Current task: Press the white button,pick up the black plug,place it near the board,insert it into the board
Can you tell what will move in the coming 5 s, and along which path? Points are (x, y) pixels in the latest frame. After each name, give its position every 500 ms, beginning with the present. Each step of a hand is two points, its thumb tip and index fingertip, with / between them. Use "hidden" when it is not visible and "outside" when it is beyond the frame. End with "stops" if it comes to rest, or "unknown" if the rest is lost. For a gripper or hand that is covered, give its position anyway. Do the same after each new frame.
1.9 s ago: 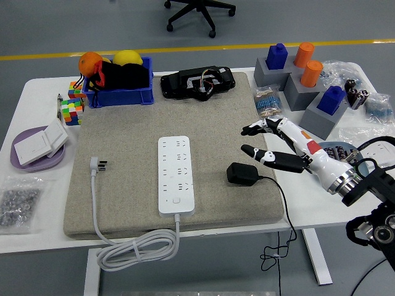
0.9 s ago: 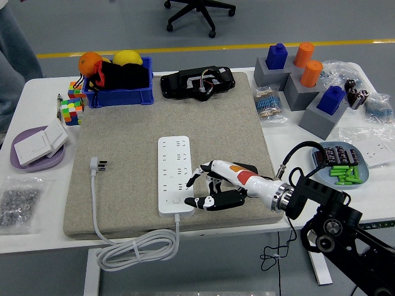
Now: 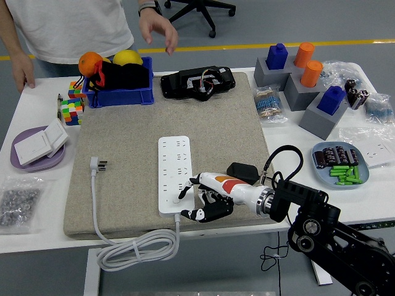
white and black robot hand: (182, 213)/(180, 197) (180, 202)/(172, 182) (185, 178)/(169, 149) (193, 187)/(175, 166) (194, 202)/(175, 190) (189, 210)/(172, 205) (191, 202)/(173, 198) (192, 203)/(174, 199) (187, 189)/(168, 184) (195, 163)/(177, 146) (217, 177)/(212, 130)
human hand on the left: (32, 86)/(22, 91) (57, 58)/(64, 63) (76, 54)/(80, 58) (78, 56)/(81, 59) stops
human hand on the right: (149, 42)/(169, 53) (154, 129)/(201, 138) (154, 145)/(197, 149) (155, 148)/(196, 150) stops

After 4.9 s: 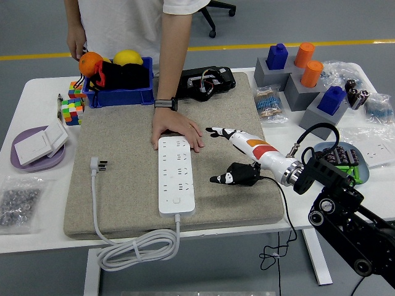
black plug adapter: (243, 174) (243, 174) (243, 174) (243, 174) (243, 174) (243, 174) (242, 175) (242, 177) (240, 176) (219, 170) (197, 174)
white and black robot hand: (211, 179)/(207, 129) (236, 168)/(232, 131) (237, 173)/(241, 137) (238, 181)/(242, 146) (238, 184)/(242, 153) (238, 184)/(241, 156) (239, 185)/(242, 161) (239, 186)/(243, 163) (237, 186)/(240, 162) (218, 181)/(219, 154) (198, 184)/(196, 153)
human hand on the left: (79, 58)/(81, 62) (78, 58)/(80, 62) (79, 58)/(81, 62) (80, 58)/(81, 62) (80, 58)/(81, 62) (79, 57)/(81, 62) (78, 58)/(80, 62) (79, 58)/(81, 62) (75, 56)/(77, 61) (39, 35)/(41, 44) outside

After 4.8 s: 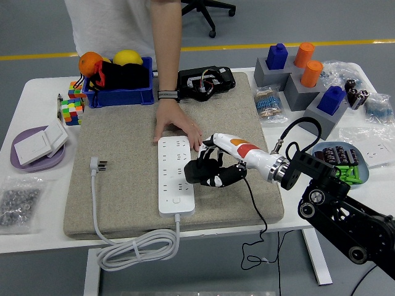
black plug adapter: (201, 171) (191, 177) (186, 178) (189, 180) stops
white and black robot hand: (202, 183)/(200, 152) (192, 187)/(189, 155) (187, 188)/(184, 157) (190, 189)/(186, 158) (191, 192)/(188, 161) (188, 190)/(183, 158) (189, 191)/(183, 159) (189, 193)/(181, 162) (190, 191)/(182, 161) (191, 191)/(183, 162) (190, 190)/(179, 161)
human hand on the left: outside (35, 42)/(41, 51) (51, 45)/(56, 49) (56, 47)/(60, 50) (56, 47)/(60, 51) (56, 48)/(60, 51) (55, 49)/(60, 52) (55, 49)/(60, 52) (38, 64)/(45, 67) (24, 78)/(29, 84) (23, 81)/(25, 89)

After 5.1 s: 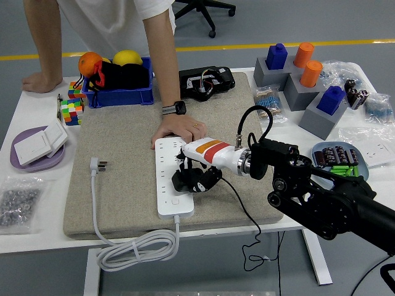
black plug adapter: (188, 181) (183, 181) (196, 174) (190, 181) (191, 181) (187, 182) stops
white and black robot hand: (189, 189)/(178, 161) (185, 191)/(172, 163) (199, 183)/(185, 155) (192, 190)/(179, 162) (193, 189)/(180, 163) (189, 190)/(174, 164) (189, 192)/(174, 165) (190, 193)/(176, 166) (188, 194)/(175, 164) (184, 195)/(173, 161) (183, 193)/(172, 158)
human hand on the right: (153, 148)/(189, 146) (153, 148)/(189, 146) (153, 148)/(189, 146) (153, 148)/(189, 146) (149, 147)/(186, 146) (138, 152)/(178, 149) stops

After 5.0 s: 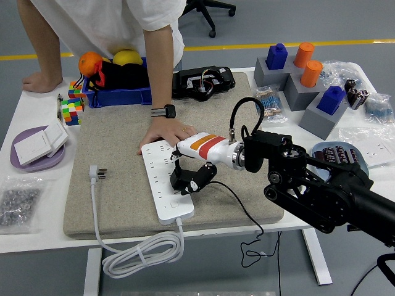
white and black robot hand: (183, 193)/(172, 158) (184, 186)/(161, 151) (182, 186)/(164, 153) (181, 197)/(174, 175) (183, 196)/(177, 180) (181, 199)/(174, 183) (174, 205)/(167, 189) (167, 209)/(159, 194) (162, 213)/(155, 199) (152, 204)/(142, 187) (165, 162)/(154, 141)
human hand on the left: (23, 81)/(25, 89) (23, 81)/(25, 89) (23, 81)/(25, 89) (23, 81)/(25, 89) (23, 81)/(25, 89) (23, 81)/(25, 89) (23, 81)/(25, 89) (23, 81)/(25, 89) (23, 81)/(25, 89) (23, 81)/(25, 89) (19, 74)/(26, 84)
human hand on the right: (139, 154)/(177, 149) (139, 154)/(176, 149) (139, 154)/(176, 149) (139, 154)/(177, 149) (139, 154)/(177, 149) (139, 154)/(176, 149) (138, 154)/(176, 150) (139, 154)/(177, 150) (139, 154)/(177, 150) (140, 153)/(177, 149) (148, 147)/(184, 143)

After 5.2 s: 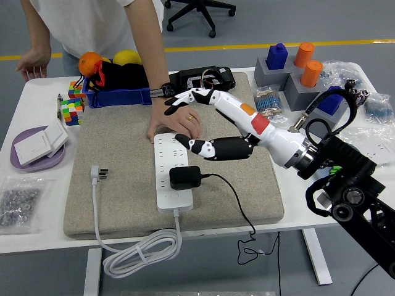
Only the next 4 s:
white and black robot hand: (177, 136)/(165, 113) (255, 105)/(254, 81) (293, 103)/(299, 73) (311, 104)/(320, 72) (313, 108)/(323, 76) (311, 111)/(320, 81) (316, 113)/(325, 86) (318, 117)/(326, 93) (319, 117)/(326, 94)
human hand on the right: (152, 142)/(188, 138) (126, 68)/(147, 63) outside outside outside outside outside outside outside

